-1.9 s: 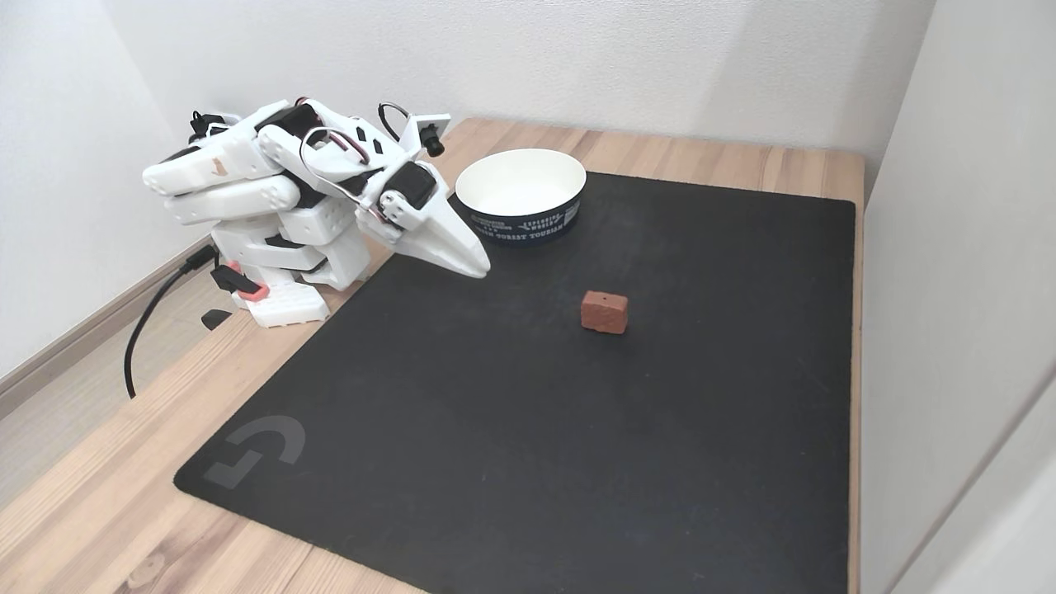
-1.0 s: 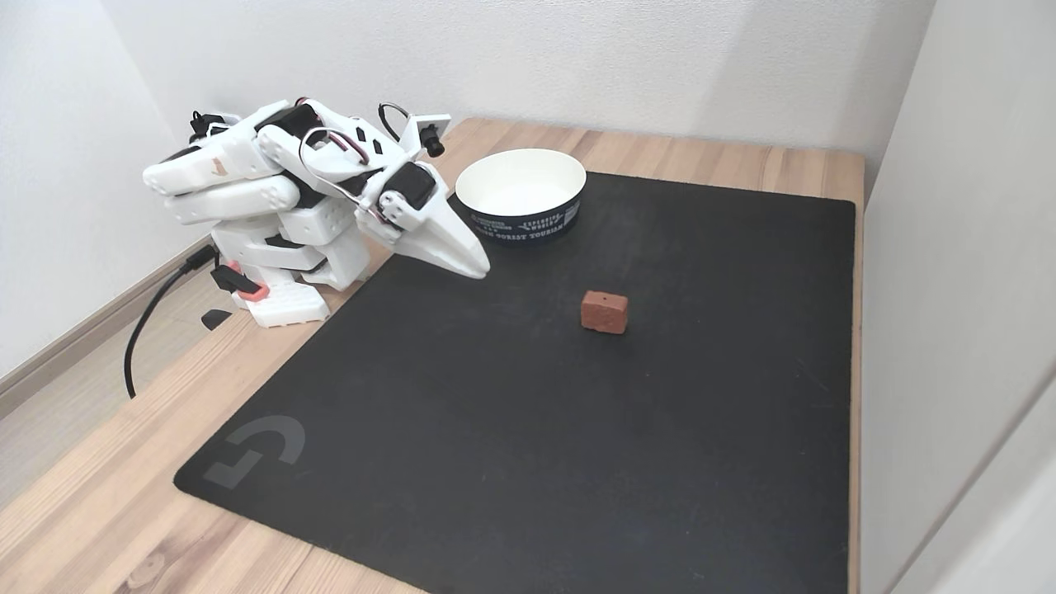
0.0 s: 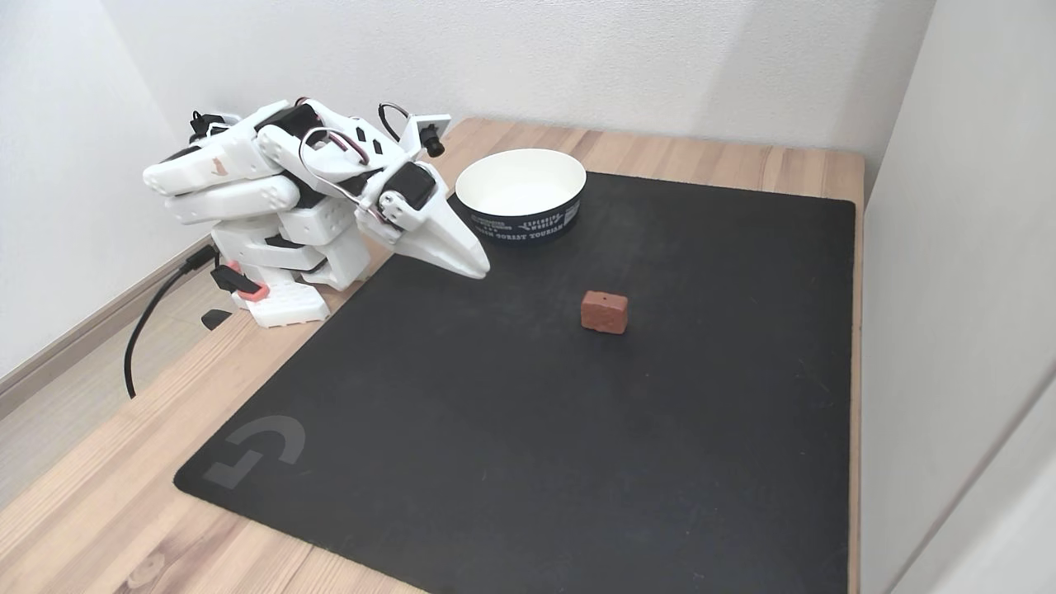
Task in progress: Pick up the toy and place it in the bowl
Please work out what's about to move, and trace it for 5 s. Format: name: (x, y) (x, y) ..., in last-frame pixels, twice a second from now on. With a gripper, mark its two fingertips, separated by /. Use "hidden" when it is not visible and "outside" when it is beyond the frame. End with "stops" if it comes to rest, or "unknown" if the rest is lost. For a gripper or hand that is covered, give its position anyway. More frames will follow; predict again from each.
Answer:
gripper: (484, 279)/(484, 279) (484, 279)/(484, 279) (484, 279)/(484, 279) (472, 260)/(473, 260) (521, 248)/(521, 248) (582, 258)/(582, 258) (596, 269)/(597, 269) (596, 269)/(596, 269) (599, 269)/(599, 269) (583, 289)/(583, 290) (593, 297)/(593, 298)

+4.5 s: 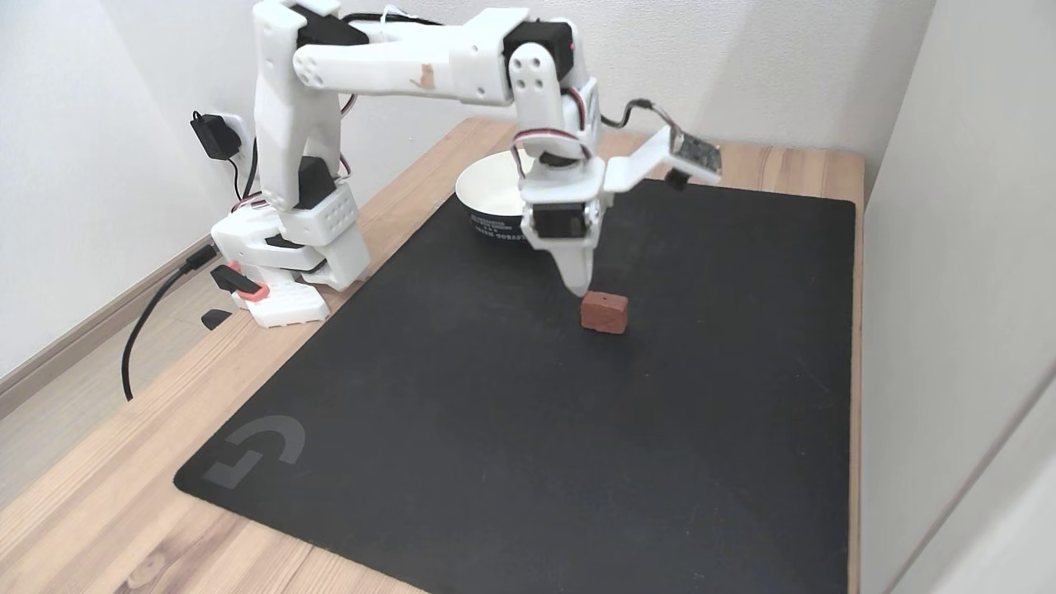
reddish-brown toy block: (604, 312) (604, 312) (604, 312) (604, 312) (604, 312) (604, 312) (604, 312) (606, 305) (599, 238) (578, 152) (529, 153)
gripper: (583, 289)/(583, 290) (593, 297)/(593, 298) (611, 274)/(608, 309) (610, 267)/(607, 301) (603, 277)/(600, 312) (592, 301)/(586, 336) (603, 312)/(596, 347) (602, 314)/(601, 319) (613, 282)/(612, 287) (585, 153)/(585, 156) (535, 157)/(536, 160)

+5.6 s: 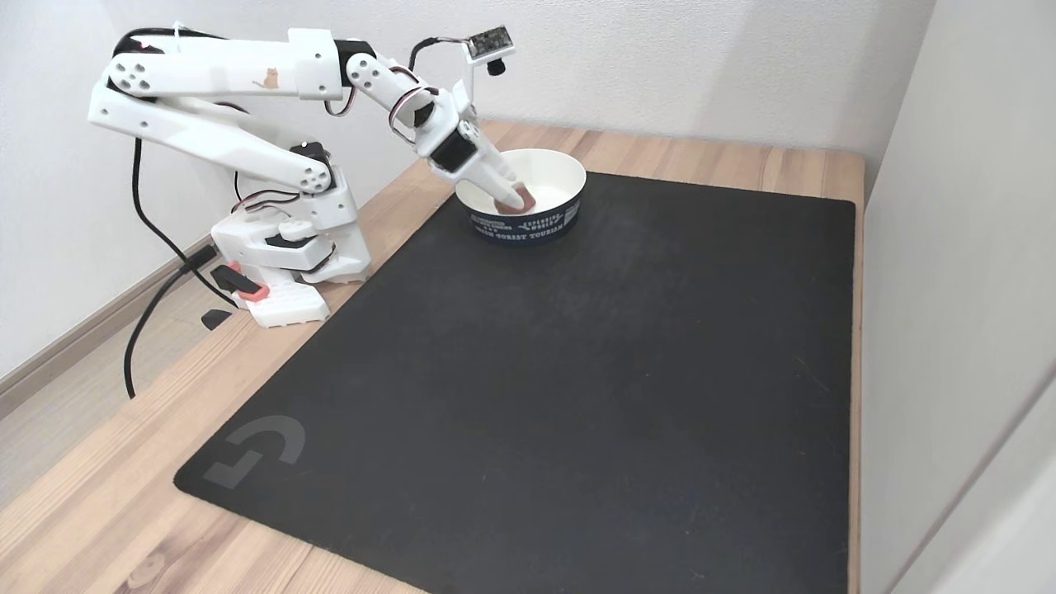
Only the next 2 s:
gripper: (516, 183)/(520, 198) (552, 151)/(553, 152) (534, 174)/(534, 174) (514, 230)/(514, 229) (487, 274)/(488, 273)

